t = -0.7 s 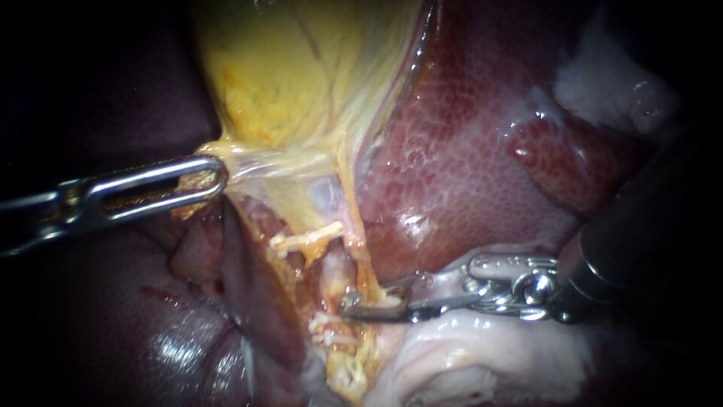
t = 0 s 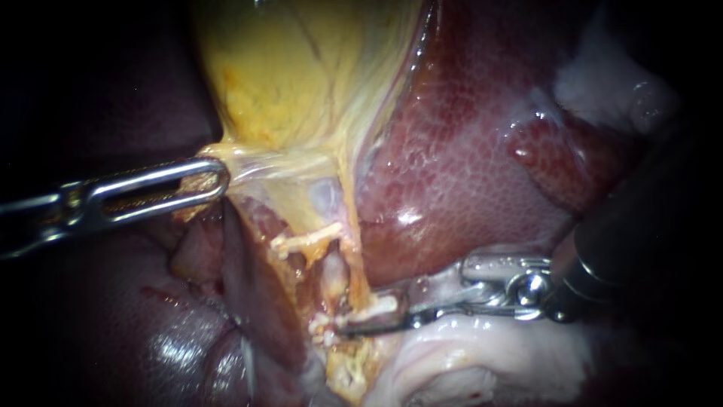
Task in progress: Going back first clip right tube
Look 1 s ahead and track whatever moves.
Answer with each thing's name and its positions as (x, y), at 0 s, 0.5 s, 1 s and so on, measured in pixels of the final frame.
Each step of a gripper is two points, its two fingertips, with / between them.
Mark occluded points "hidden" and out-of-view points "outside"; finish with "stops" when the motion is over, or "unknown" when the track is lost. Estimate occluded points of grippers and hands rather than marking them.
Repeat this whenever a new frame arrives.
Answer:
right gripper: (336, 330)/(360, 297) (366, 332)/(378, 277) (419, 285)/(417, 218)

